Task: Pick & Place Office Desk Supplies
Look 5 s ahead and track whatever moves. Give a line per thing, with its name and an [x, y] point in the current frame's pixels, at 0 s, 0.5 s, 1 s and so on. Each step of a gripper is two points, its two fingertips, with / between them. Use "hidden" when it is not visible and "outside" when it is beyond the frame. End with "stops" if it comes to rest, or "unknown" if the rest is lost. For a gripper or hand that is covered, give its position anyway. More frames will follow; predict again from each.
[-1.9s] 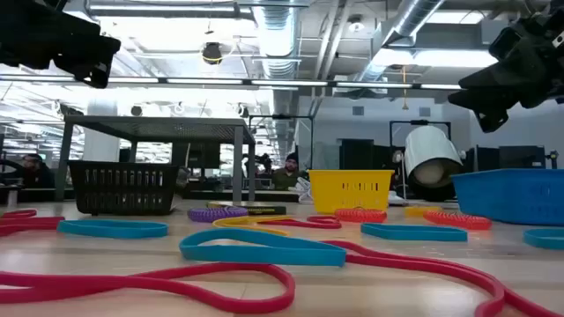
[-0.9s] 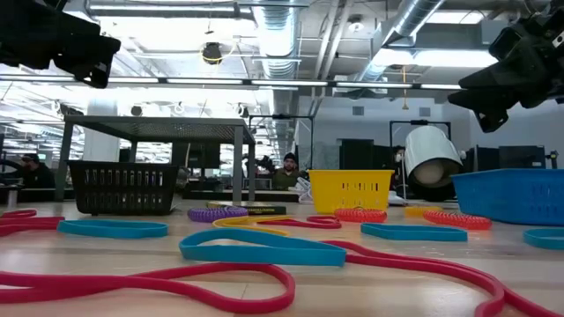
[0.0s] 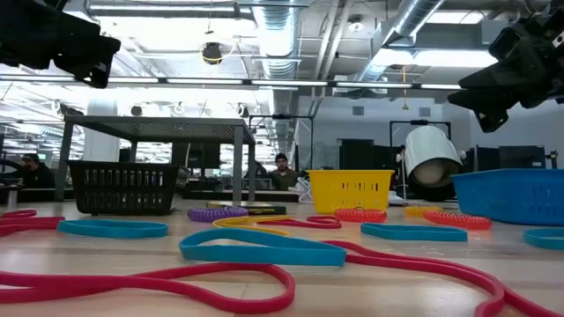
robot's left gripper: [119, 44]/[101, 31] [120, 33]/[102, 21] [126, 26]/[110, 14] [145, 28]/[135, 14] [175, 23]/[168, 8] [177, 62]/[171, 51] [177, 70]/[172, 60] [177, 71]/[172, 61] [178, 72]/[174, 63] [183, 78]/[180, 70] [182, 81]/[179, 74]
robot's right gripper: [458, 87]/[448, 100] [457, 84]/[447, 98] [454, 83]/[445, 97] [456, 40]/[445, 57] [448, 5]/[435, 24] [422, 33]/[413, 52] [467, 80]/[456, 98] [463, 172]/[455, 178] [452, 208]/[445, 203] [456, 234]/[447, 225] [454, 231]/[453, 230]

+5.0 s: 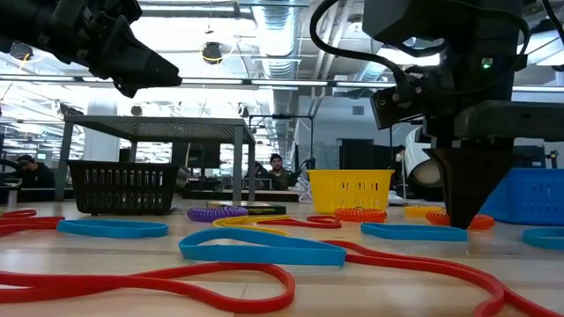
red spiral coil keychain: [460, 219] [471, 206] [444, 99] [504, 106] [527, 153] [526, 176] [528, 189] [530, 201] [532, 211] stops
robot's right gripper: [454, 231]/[453, 230] [458, 204]/[458, 204] [437, 91]/[437, 91] [495, 104]/[495, 104] [514, 147]/[514, 147] [515, 173]/[515, 173] [519, 190]/[519, 189] [519, 191]/[519, 189] [520, 182]/[521, 178] [465, 128]/[463, 133] [432, 155]/[429, 155]

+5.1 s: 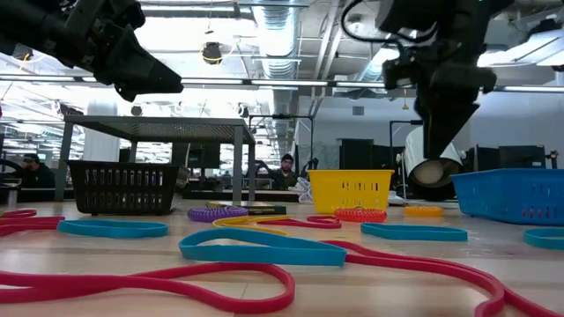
orange spiral coil keychain: [424, 211] [424, 211] [424, 211] [424, 211] [423, 211] [421, 210] [423, 202] [433, 163] [454, 125] [511, 126] [524, 143]
robot's right gripper: [428, 161]/[424, 160] [414, 183]/[410, 180] [426, 201]/[422, 198] [428, 215]/[424, 213] [426, 215]/[425, 214] [426, 215]/[426, 215] [430, 203]/[430, 203] [423, 148]/[423, 148] [462, 114]/[462, 114] [517, 116]/[517, 116] [539, 138]/[539, 138]

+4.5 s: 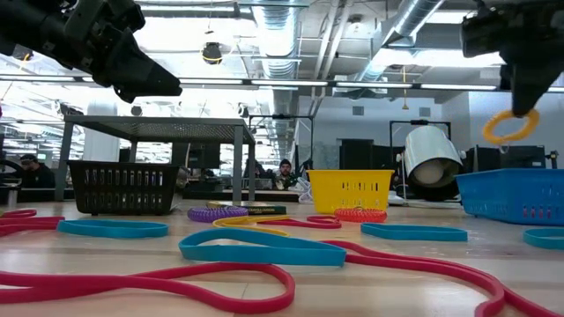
orange spiral coil keychain: [511, 126] [524, 143] [538, 160] [545, 174] [548, 179] [545, 207] [545, 212] stops
robot's right gripper: [517, 116]/[517, 116] [539, 138]/[539, 138] [543, 152]/[543, 152] [546, 167]/[546, 167] [547, 171]/[546, 171] [544, 172]/[541, 170] [529, 154]/[533, 154] outside outside outside outside

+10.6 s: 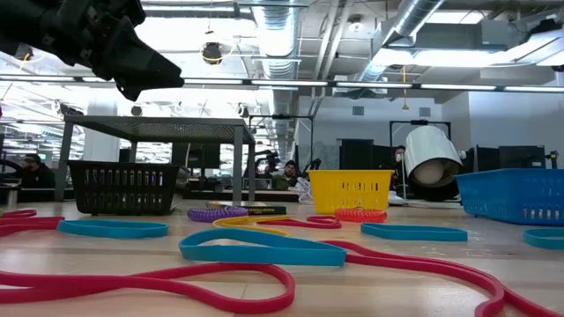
blue rubber band: [548, 239] [548, 239] [548, 239] [548, 239] [547, 238] [543, 237] [540, 235] [540, 235] [540, 235] [533, 235] [522, 231]
yellow binder clip: hidden hidden hidden hidden hidden hidden [560, 241] [560, 241] [560, 241] [555, 239] [548, 238]
robot's left gripper: [184, 82]/[182, 74] [184, 82]/[181, 74] [184, 82]/[181, 74] [196, 68]/[192, 58] [204, 74]/[200, 65] [206, 77]/[203, 69] stops

